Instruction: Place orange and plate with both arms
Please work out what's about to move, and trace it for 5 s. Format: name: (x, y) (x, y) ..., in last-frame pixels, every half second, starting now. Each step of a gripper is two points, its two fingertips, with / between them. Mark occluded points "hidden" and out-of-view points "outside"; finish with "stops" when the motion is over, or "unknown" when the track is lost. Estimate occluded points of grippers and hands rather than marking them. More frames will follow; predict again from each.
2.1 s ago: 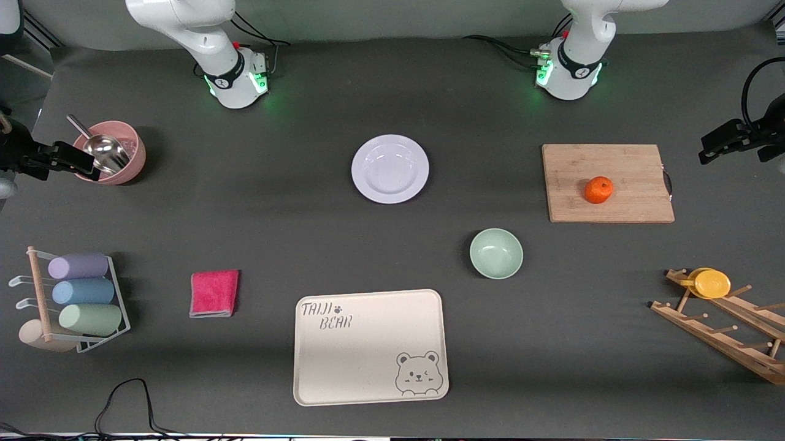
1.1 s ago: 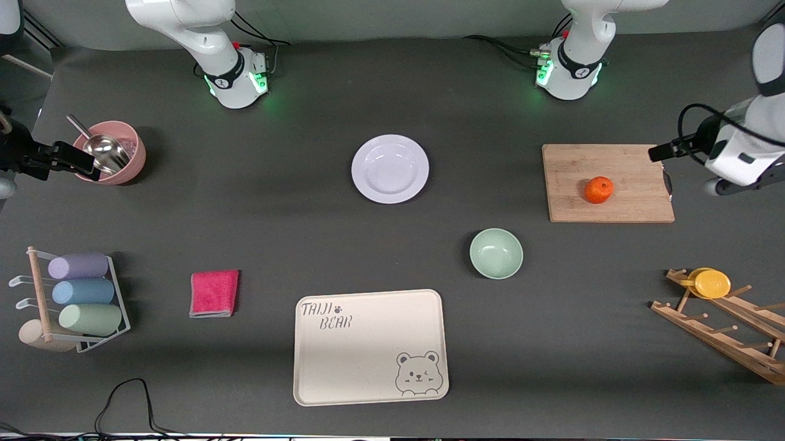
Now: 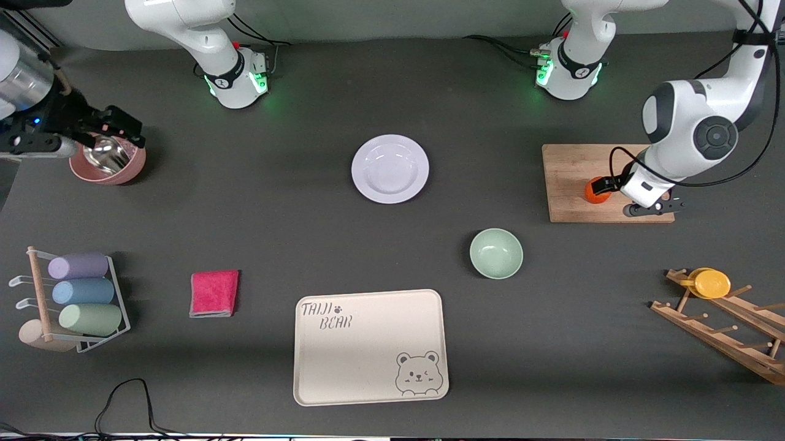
orange: (599, 190) (598, 190) (597, 190) (596, 191) (595, 188) (543, 166) (452, 150) (413, 158) (398, 169) (396, 176) hidden
robot's left gripper: (597, 192)/(631, 187) (586, 193)/(617, 189) (584, 191)/(615, 188) (584, 190)/(612, 188) (585, 187)/(608, 186) (545, 163)/(571, 166) (432, 145)/(458, 142) (400, 156)/(423, 153) (383, 168)/(404, 165) (378, 174)/(408, 169) (404, 183)/(441, 182)
robot's right gripper: (97, 144)/(143, 144) (150, 123)/(193, 123) (199, 99)/(240, 100) (208, 97)/(248, 97) (212, 104)/(251, 99) (223, 120)/(255, 107) (243, 131)/(266, 111) (257, 141)/(269, 121) (278, 152)/(283, 133) (291, 157)/(294, 138) (298, 157)/(299, 139)

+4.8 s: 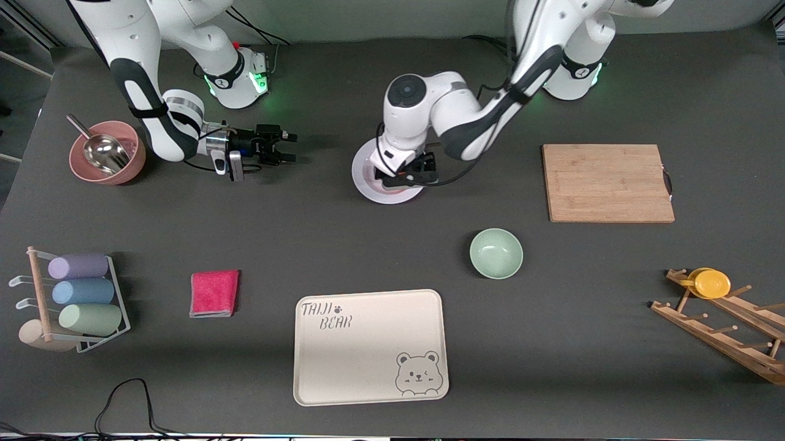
robot's left gripper: (387, 182)/(420, 178) (472, 185)/(514, 189) (619, 173)/(667, 172) (672, 150)/(727, 151) (676, 152)/(731, 153) stops
robot's right gripper: (296, 157)/(298, 139) (299, 157)/(299, 140) (299, 164)/(300, 149) (305, 162)/(306, 154) (325, 161)/(326, 155) (335, 165)/(336, 159) (349, 169)/(350, 163) (358, 169)/(359, 164) (362, 168)/(362, 167) (366, 170)/(366, 170) (349, 173)/(349, 172)

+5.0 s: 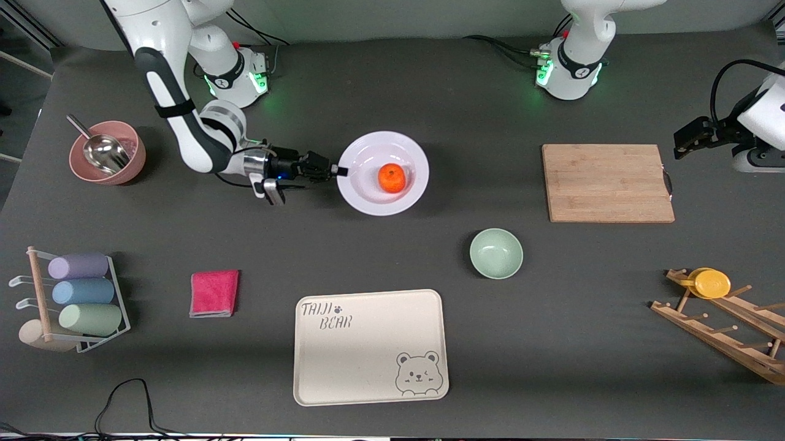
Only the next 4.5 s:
orange: (391, 178) (384, 248) (387, 299) (387, 320) (385, 325) stops
pale lavender plate: (383, 173) (374, 242) (377, 293) (377, 315) (377, 321) stops
robot's right gripper: (348, 174)/(348, 174) (334, 238)/(334, 238) (339, 297)/(339, 296) (342, 313)/(342, 313) (342, 318)/(342, 318) (341, 321)/(343, 319) (326, 325)/(330, 323) (296, 322)/(306, 318) (217, 289)/(238, 280) (109, 221)/(146, 214)

